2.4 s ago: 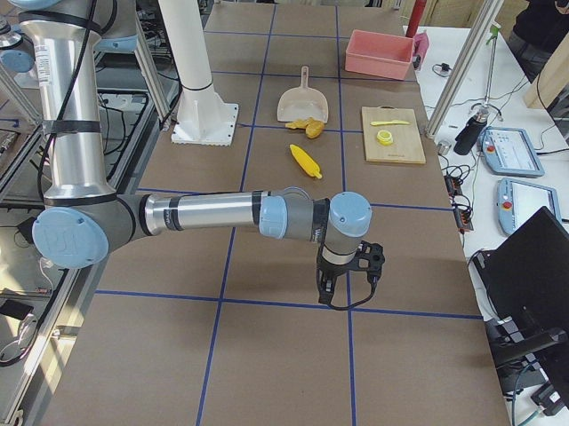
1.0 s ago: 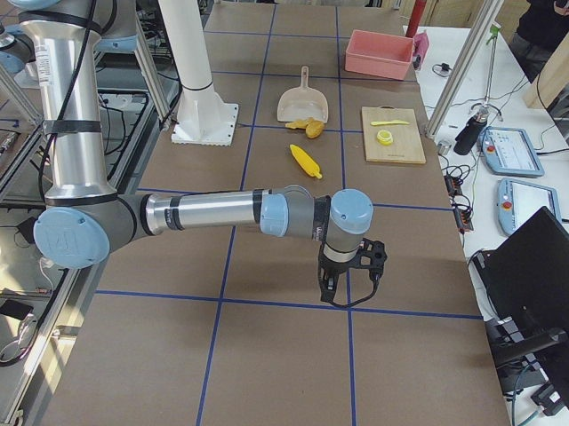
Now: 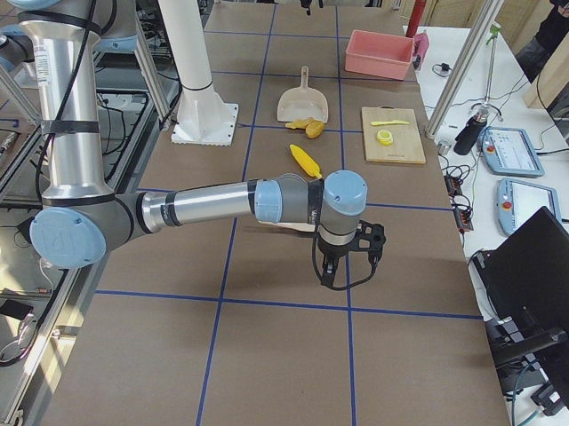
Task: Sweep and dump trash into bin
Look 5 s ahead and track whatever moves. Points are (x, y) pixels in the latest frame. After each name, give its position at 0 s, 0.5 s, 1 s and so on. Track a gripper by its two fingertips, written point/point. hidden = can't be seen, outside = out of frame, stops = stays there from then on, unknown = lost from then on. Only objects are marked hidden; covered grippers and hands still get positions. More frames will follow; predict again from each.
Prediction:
beige hand brush with black bristles: (302, 227) (302, 227) (302, 227) (302, 227) (302, 227) (302, 227) (302, 227) (302, 227) (310, 217) (318, 207) (317, 196)
robot's left gripper: (321, 12)/(308, 19) (322, 38)/(306, 44) (317, 56)/(300, 59) (316, 61)/(299, 64) (314, 71)/(297, 72) (311, 79)/(293, 80) (309, 82)/(291, 82) (311, 84)/(294, 84) (314, 84)/(296, 85) stops
robot's right gripper: (330, 246)/(325, 277) (308, 223)/(305, 250) (296, 215)/(297, 239) (289, 211)/(290, 234) (288, 213)/(288, 235) (282, 211)/(282, 232) (274, 217)/(273, 231) (272, 221)/(271, 234) (274, 223)/(273, 229) (284, 213)/(284, 219) (291, 190)/(291, 195)

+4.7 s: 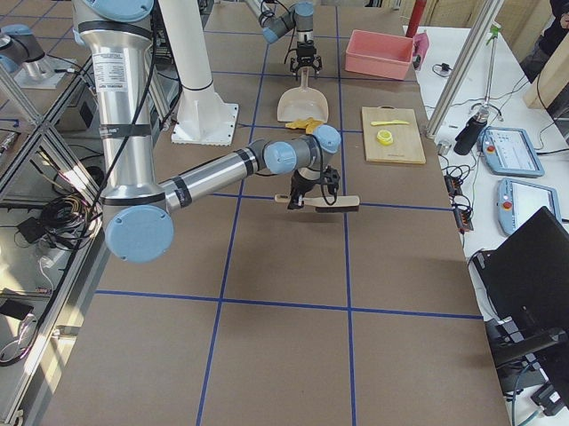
beige hand brush with black bristles: (321, 203) (314, 192) (308, 182) (301, 171) (307, 159) (314, 146) (319, 137) (320, 134) (314, 136) (304, 140) (293, 144)
yellow corn cob: hidden hidden hidden (304, 159) (303, 154) (301, 148) (300, 143) (300, 141) (302, 140) (304, 139) (307, 138)
robot's right gripper: (289, 204)/(289, 210) (288, 188)/(289, 193) (282, 182)/(282, 187) (274, 168)/(275, 173) (276, 157)/(276, 162) (287, 146)/(287, 150) (294, 132)/(294, 136) (300, 127)/(299, 131) (269, 133)/(268, 137) (261, 144)/(260, 147) (262, 144)/(261, 147)

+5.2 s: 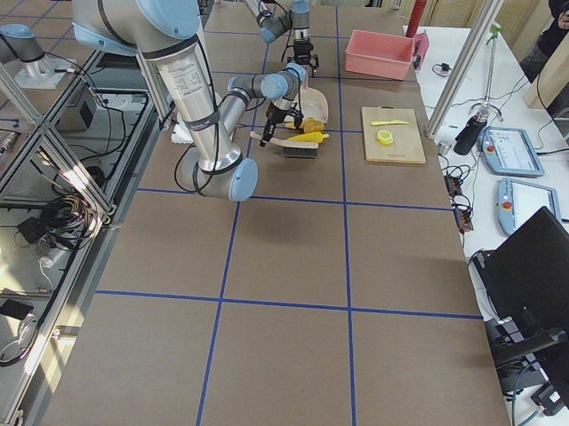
beige hand brush with black bristles: (288, 146) (294, 135) (298, 123) (296, 112) (298, 99) (303, 96) (309, 106) (311, 125) (315, 142) (311, 162) (307, 182)
beige dustpan: (303, 100) (303, 100) (303, 100) (303, 100) (303, 100) (303, 100) (305, 100) (308, 99) (307, 93) (321, 62) (335, 31)
yellow corn cob: (308, 138) (308, 130) (307, 123) (304, 115) (304, 112) (304, 112) (307, 111) (313, 109) (313, 103) (326, 70) (339, 36)
yellow-brown potato: (314, 128) (315, 121) (315, 114) (314, 107) (313, 104) (314, 105) (316, 104) (321, 102) (321, 96) (331, 62) (342, 28)
ginger root: (300, 123) (300, 120) (300, 115) (300, 107) (300, 104) (300, 104) (302, 103) (307, 101) hidden hidden (331, 25)
robot's left gripper: (312, 79)/(295, 81) (312, 79)/(295, 81) (312, 80)/(295, 81) (312, 80)/(295, 81) (312, 80)/(295, 82) (310, 81)/(296, 83) (304, 84)/(301, 84) (303, 84)/(302, 84) (302, 81)/(302, 81) (308, 59)/(308, 59) (317, 20)/(316, 20)
robot's right gripper: (262, 143)/(261, 147) (268, 133)/(268, 136) (273, 123)/(272, 127) (272, 108)/(271, 113) (273, 95)/(273, 100) (277, 89)/(276, 94) (282, 105)/(281, 110) (283, 127)/(283, 131) (287, 143)/(287, 147) (286, 159)/(287, 164) (276, 185)/(277, 190)

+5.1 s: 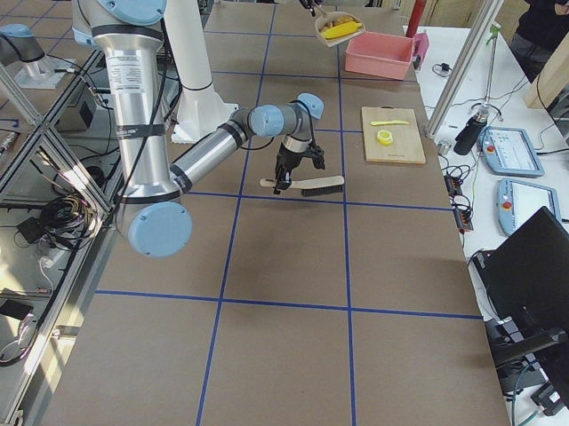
beige hand brush with black bristles: (306, 185) (296, 207) (295, 217) (296, 225) stops
beige dustpan: (338, 26) (342, 14) (354, 14) (368, 17) (369, 15) (368, 14) (368, 13) (370, 13) (372, 13) (364, 24) (345, 48)
yellow corn cob: (341, 30) (346, 18) (361, 21) (377, 25) (387, 39) (397, 53) (400, 59) stops
yellow-brown potato: (344, 22) (344, 11) (359, 13) (376, 16) (380, 31) (382, 48) (383, 54) stops
ginger root: (331, 25) (333, 15) (348, 16) (365, 19) (366, 22) (364, 25) (365, 33) (367, 42) (370, 52) (371, 57) (371, 57)
robot's left gripper: (316, 14)/(316, 14) (316, 4)/(316, 4) (329, 1)/(329, 2) (347, 1)/(346, 1) (350, 3)/(350, 3) outside outside outside outside outside (368, 23)/(368, 24)
robot's right gripper: (274, 191)/(275, 196) (262, 212)/(262, 218) (264, 223)/(264, 229) (265, 227)/(266, 233) (266, 229)/(267, 236) (268, 228)/(268, 234) (269, 219)/(271, 235) (283, 209)/(286, 231) (301, 193)/(302, 215) (324, 202)/(320, 225) (330, 225)/(329, 251)

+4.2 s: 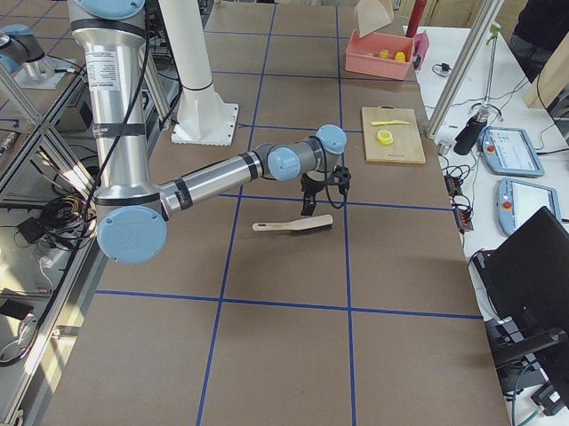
beige dustpan: (373, 12) (355, 36) (336, 59) (318, 83) (307, 88) (297, 91) (297, 95) stops
robot's left gripper: outside outside (346, 44)/(346, 44) (317, 65)/(317, 65) (309, 72)/(308, 72) (301, 73)/(301, 73) (300, 74)/(299, 74) (300, 74)/(297, 74) (308, 68)/(291, 69) (320, 46)/(304, 52) (316, 18)/(308, 27)
robot's right gripper: (311, 193)/(310, 216) (330, 212)/(327, 237) (324, 241)/(322, 268) (320, 258)/(315, 286) (322, 262)/(317, 291) (322, 265)/(316, 295) stops

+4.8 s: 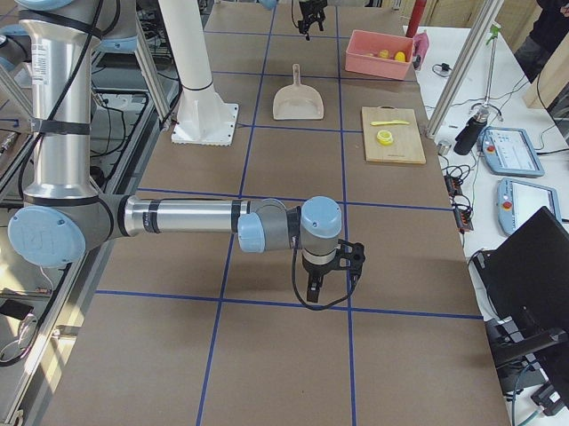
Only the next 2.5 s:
robot's left gripper: (319, 28)/(308, 37) (312, 6)/(309, 14) (308, 2)/(310, 9) outside/(308, 5) outside/(309, 1) outside/(306, 0)

